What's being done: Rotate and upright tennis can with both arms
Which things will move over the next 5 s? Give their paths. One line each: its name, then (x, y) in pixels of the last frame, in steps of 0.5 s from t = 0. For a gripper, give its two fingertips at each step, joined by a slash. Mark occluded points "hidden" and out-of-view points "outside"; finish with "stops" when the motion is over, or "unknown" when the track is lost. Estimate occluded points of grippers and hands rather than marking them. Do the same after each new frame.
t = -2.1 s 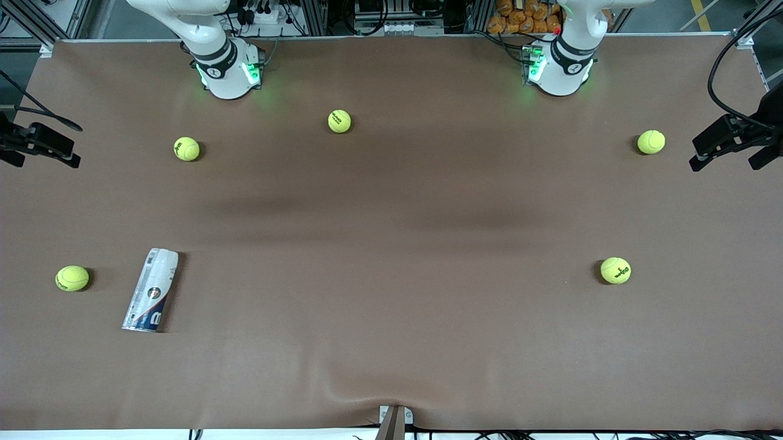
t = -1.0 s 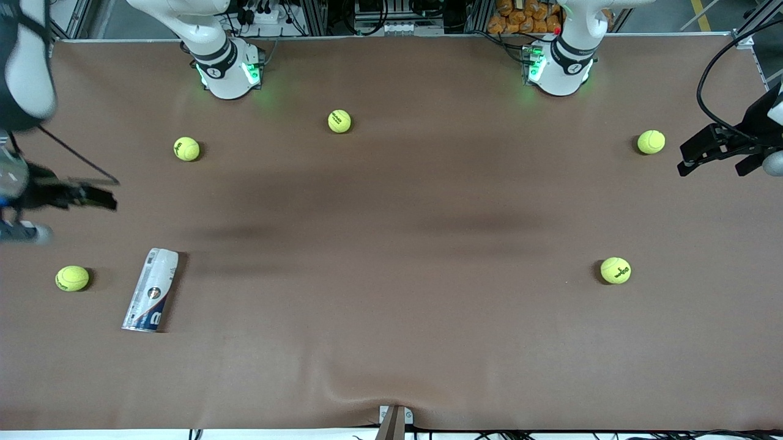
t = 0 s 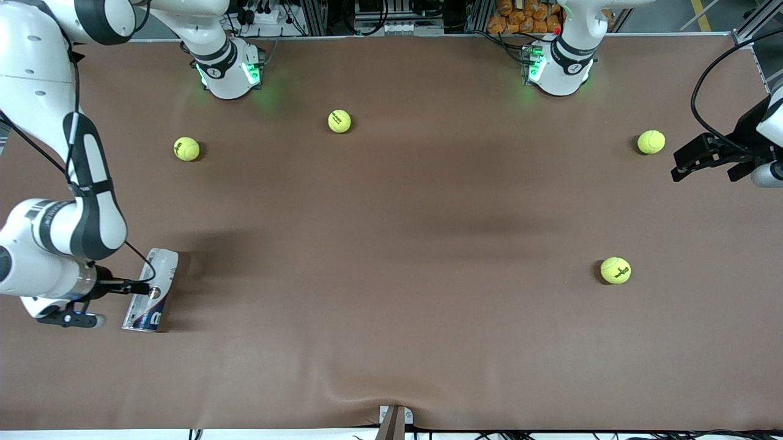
white and blue tennis can: (150, 290) (150, 290) (150, 289) (153, 290) (160, 290) (159, 289) (165, 292) (231, 273) (303, 253) (351, 239) (357, 238)
robot's left gripper: (676, 178)/(728, 177) (672, 181)/(724, 180) (671, 182)/(722, 181) (670, 182)/(721, 182) (666, 183)/(717, 183) (663, 184)/(714, 184) (660, 186)/(710, 186) stops
robot's right gripper: (111, 287)/(144, 290) (133, 282)/(164, 285) (142, 278)/(172, 281) (141, 286)/(170, 288) (143, 291)/(172, 289) (148, 288)/(171, 286) (152, 293)/(174, 288) (202, 305)/(221, 286) (298, 281)/(304, 257) (353, 248)/(350, 226) (360, 249)/(357, 227)

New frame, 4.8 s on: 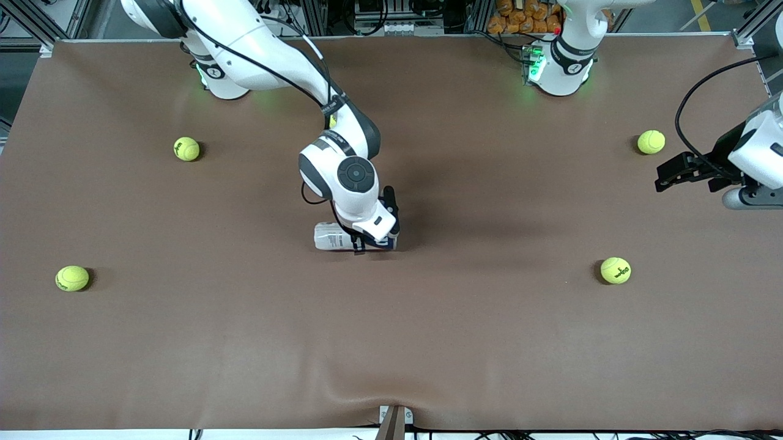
white and blue tennis can: (356, 237) (360, 241) (360, 242) (360, 245) (359, 253) stops
robot's left gripper: (659, 188)/(708, 187) (657, 187)/(706, 187) (654, 184)/(703, 184) (622, 190)/(665, 192) (578, 197)/(613, 201) (503, 214)/(528, 216) (457, 237)/(475, 242) (411, 234)/(428, 241) (393, 238)/(407, 244) (387, 247)/(400, 253) (379, 248)/(392, 253)
robot's right gripper: (357, 248)/(354, 226) (361, 252)/(358, 225) (356, 249)/(352, 218) (338, 249)/(339, 215) (225, 291)/(256, 262) (84, 279)/(131, 265) (22, 203)/(69, 200) (12, 161)/(57, 167) (8, 155)/(53, 162) (16, 152)/(60, 162) (34, 151)/(78, 160)

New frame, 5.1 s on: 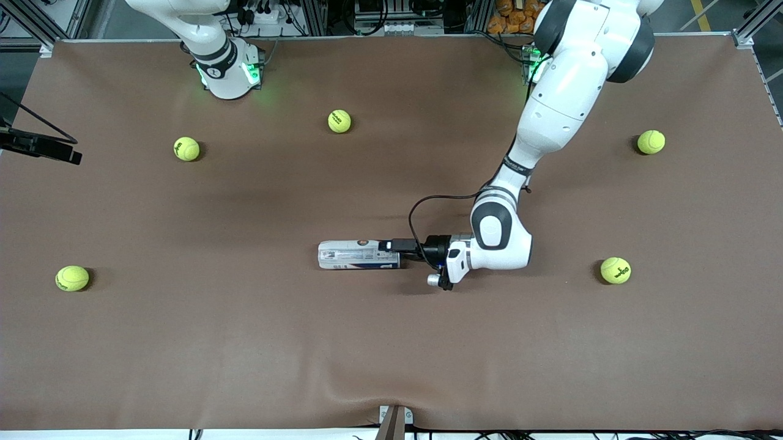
white and blue tennis can: (358, 254) (357, 254) (361, 256) (379, 251) (392, 238) (396, 216) (410, 206) stops
robot's left gripper: (378, 247)/(390, 253) (377, 251)/(381, 253) (376, 254)/(377, 254) (386, 246)/(387, 246) (392, 229)/(394, 229) (384, 198)/(387, 198) (397, 195)/(399, 195) (394, 196)/(397, 196) (384, 197)/(405, 198) (375, 196)/(413, 197) (385, 200)/(427, 200)

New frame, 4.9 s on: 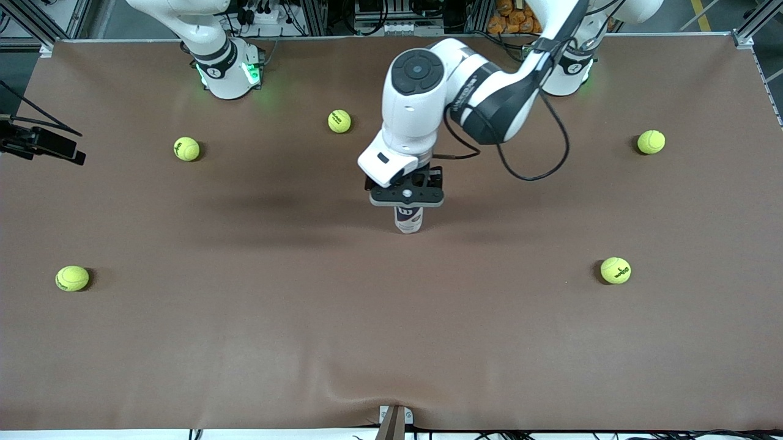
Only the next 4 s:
robot's left gripper: (381, 197)/(422, 197) (427, 215)/(472, 218) (535, 230)/(584, 242) (614, 207)/(667, 220) (684, 167)/(744, 178) (712, 147)/(776, 154) (706, 150)/(766, 158) (702, 162)/(759, 168) (702, 166)/(758, 167)

